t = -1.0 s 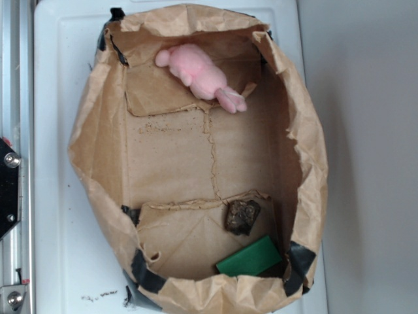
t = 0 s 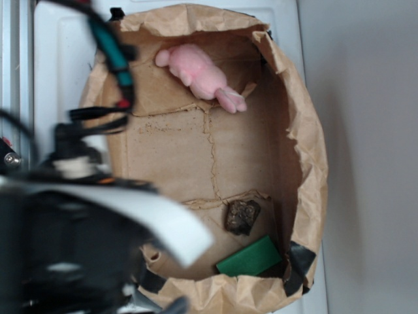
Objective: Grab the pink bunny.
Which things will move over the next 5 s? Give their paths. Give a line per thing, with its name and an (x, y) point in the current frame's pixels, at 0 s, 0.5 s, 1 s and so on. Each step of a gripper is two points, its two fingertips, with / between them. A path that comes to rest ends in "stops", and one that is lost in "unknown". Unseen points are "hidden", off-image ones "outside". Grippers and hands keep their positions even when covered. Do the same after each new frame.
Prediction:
black robot gripper: outside outside (278, 212)/(279, 135) (255, 210)/(257, 130) (232, 208)/(235, 124) (217, 186)/(230, 105) (204, 160)/(224, 80) (208, 142)/(228, 60) (202, 144)/(227, 60) (199, 140)/(219, 58) (200, 132)/(216, 59)

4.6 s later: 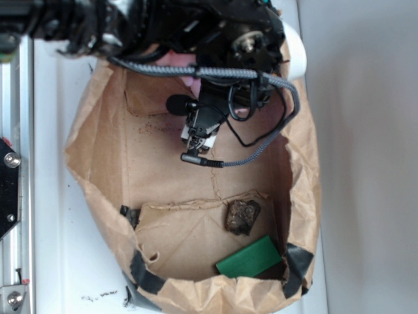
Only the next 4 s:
pink plush bunny: (199, 76) (199, 76) (199, 76) (192, 80) (185, 84) (186, 94) (185, 124) (199, 143) (201, 143)
black robot gripper: (198, 139)/(217, 58) (200, 130)/(216, 59) (203, 122)/(216, 60) (199, 116)/(210, 72) (195, 111)/(204, 83) (206, 125)/(209, 93) (218, 154)/(216, 114) (237, 172)/(230, 129) (238, 173)/(231, 130)

